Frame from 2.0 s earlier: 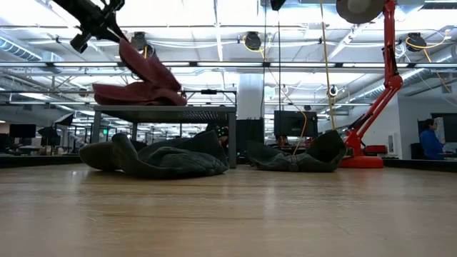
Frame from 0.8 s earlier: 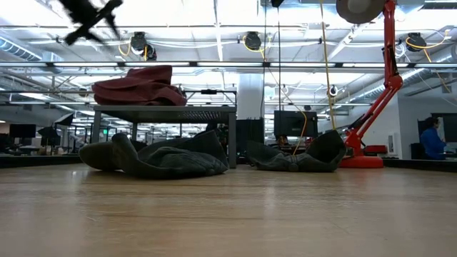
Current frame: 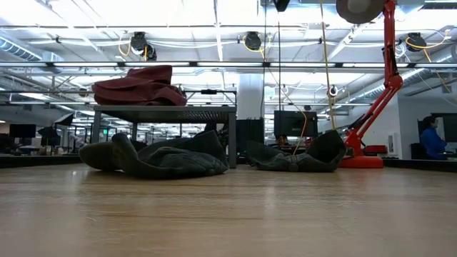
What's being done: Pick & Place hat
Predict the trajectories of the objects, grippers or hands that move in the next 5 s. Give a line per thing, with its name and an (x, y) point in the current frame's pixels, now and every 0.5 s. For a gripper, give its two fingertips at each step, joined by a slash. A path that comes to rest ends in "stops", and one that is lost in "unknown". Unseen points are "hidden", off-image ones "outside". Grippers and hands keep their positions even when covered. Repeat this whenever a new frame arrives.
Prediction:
dark green cap: (155, 157) (155, 157) (155, 157) (154, 157) (146, 101) hidden hidden hidden hidden hidden hidden
robot's left gripper: outside (141, 7)/outside (114, 104)/(96, 106) (106, 161)/(87, 171) (94, 146)/(94, 146) outside outside outside outside outside outside

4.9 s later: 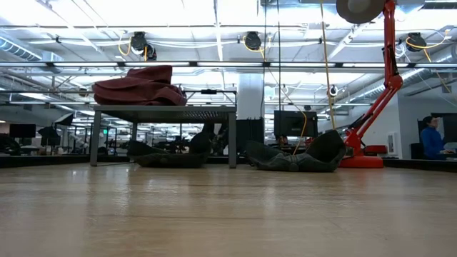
dark green cap: hidden hidden hidden (207, 53) (199, 79) (201, 89) (206, 96) stops
robot's right gripper: outside outside outside (236, 37)/(236, 37) (225, 68)/(225, 69) (230, 87)/(231, 91) (233, 96)/(240, 111) (245, 90)/(252, 105) (291, 94)/(300, 102) (328, 102)/(321, 104) (351, 143)/(336, 139)

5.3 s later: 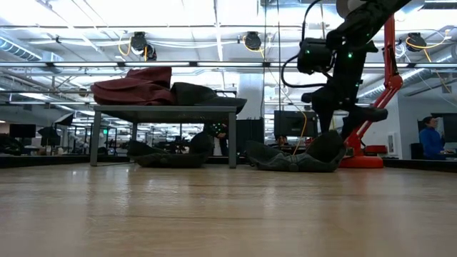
dark green cap: (297, 156) (293, 155) (292, 149) (310, 110) (321, 86) hidden hidden hidden hidden hidden hidden
robot's right gripper: (341, 141)/(326, 135) (325, 141)/(310, 134) (325, 141)/(324, 141) (336, 103)/(336, 103) (337, 10)/(337, 10) outside outside outside outside outside outside

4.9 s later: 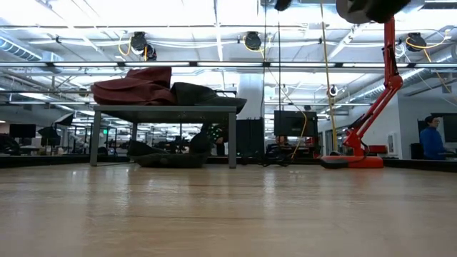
dark green cap: hidden hidden hidden hidden hidden (208, 56) (205, 74) (204, 80) stops
robot's right gripper: outside outside outside outside outside (244, 42)/(244, 42) (237, 67)/(237, 67) (236, 76)/(237, 81) (236, 76)/(238, 91) (254, 82)/(260, 95) (272, 71)/(280, 81)

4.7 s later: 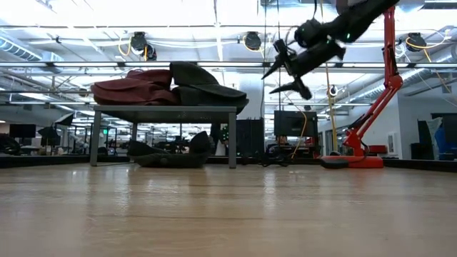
dark green cap: (170, 154) (170, 154) (170, 154) (170, 154) (171, 154) (171, 154) (168, 138) (158, 100) (149, 62) hidden hidden
robot's left gripper: outside (159, 1)/outside (156, 80)/(153, 85) (139, 152)/(135, 162) (162, 157)/(159, 173) (176, 153)/(178, 166) (183, 163)/(184, 166) (173, 171)/(173, 171) (160, 103)/(160, 103) outside outside
robot's right gripper: (261, 77)/(268, 90) (273, 54)/(280, 65) (281, 25)/(287, 39) (279, 18)/(283, 31) (279, 17)/(283, 30) (279, 18)/(283, 30) (277, 14)/(281, 27) (275, 8)/(278, 20) (285, 2)/(284, 19) outside outside

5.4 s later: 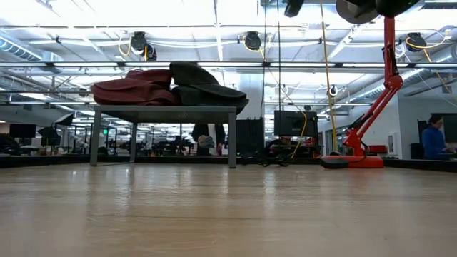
dark green cap: hidden hidden hidden hidden hidden hidden (209, 45) (210, 64) (212, 75) (214, 78) (215, 78)
robot's right gripper: outside outside outside outside outside outside (226, 34)/(226, 34) (226, 62)/(227, 65) (232, 76)/(240, 90) (249, 87)/(261, 99) (243, 86)/(256, 99)

